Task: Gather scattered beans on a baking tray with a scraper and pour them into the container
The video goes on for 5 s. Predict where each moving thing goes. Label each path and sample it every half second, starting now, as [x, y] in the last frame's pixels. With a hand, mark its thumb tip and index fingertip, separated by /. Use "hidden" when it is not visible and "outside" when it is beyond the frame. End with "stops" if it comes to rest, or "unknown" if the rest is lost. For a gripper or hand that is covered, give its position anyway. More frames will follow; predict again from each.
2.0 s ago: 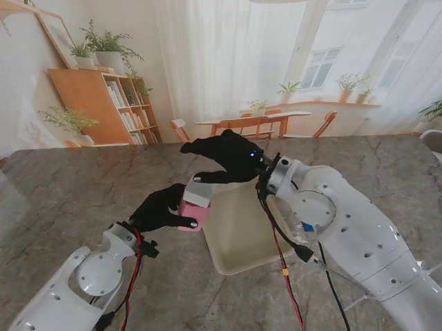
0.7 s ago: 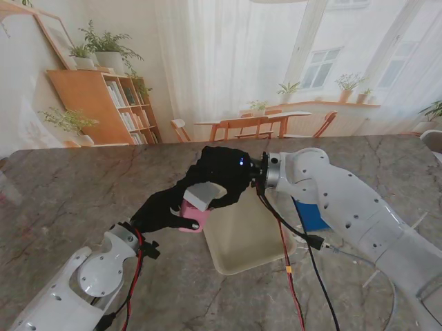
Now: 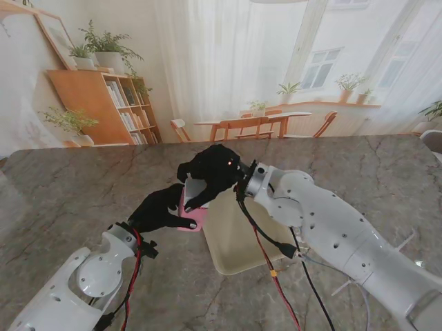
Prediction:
pink container: [193, 212] [193, 212] [193, 212] [192, 212] [191, 213] [191, 214] [191, 212] [190, 211] [189, 210] [189, 210] [184, 208]
left hand: [195, 226]/[191, 189] [195, 226]/[190, 189] [195, 226]/[190, 189] [195, 226]/[190, 189] [194, 226]/[189, 189] [194, 228]/[188, 191] [193, 227]/[187, 189] [192, 225]/[186, 188] [192, 224]/[186, 188] [192, 224]/[186, 188] [187, 221]/[180, 186]
right hand: [186, 210]/[181, 180] [181, 194]/[178, 176] [199, 203]/[173, 175] [207, 205]/[173, 180] [204, 205]/[175, 188] [199, 213]/[173, 190] [189, 213]/[176, 185] [186, 208]/[172, 181] [184, 203]/[169, 176] [185, 190]/[172, 161] [218, 171]/[214, 141]

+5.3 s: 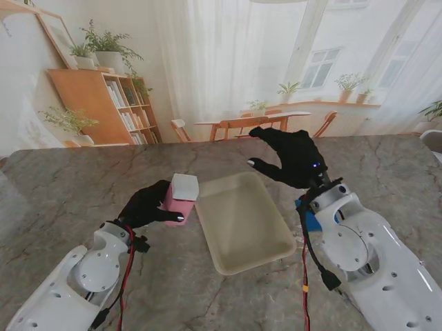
pink container: [178, 205] [171, 202] [166, 200] [164, 203] [162, 205] [160, 206] stops
white square lid: [185, 187] [177, 184] [171, 182] [164, 186] [160, 188] [156, 190] stops
left hand: [183, 219]/[174, 185] [177, 214]/[166, 184] [172, 209]/[159, 183] [170, 213]/[156, 187] [167, 216]/[152, 190] [165, 218]/[148, 193] [156, 226]/[140, 198] [135, 229]/[116, 195] [133, 224]/[115, 187] [172, 221]/[162, 191] [195, 219]/[191, 194]
right hand: [249, 162]/[250, 133] [265, 177]/[270, 155] [278, 191]/[286, 175] [277, 193]/[284, 180] [276, 195]/[283, 183] [275, 196]/[282, 185] [276, 197]/[283, 187] [283, 197]/[290, 185] [287, 199]/[294, 184] [274, 207]/[277, 193] [266, 210]/[268, 197]

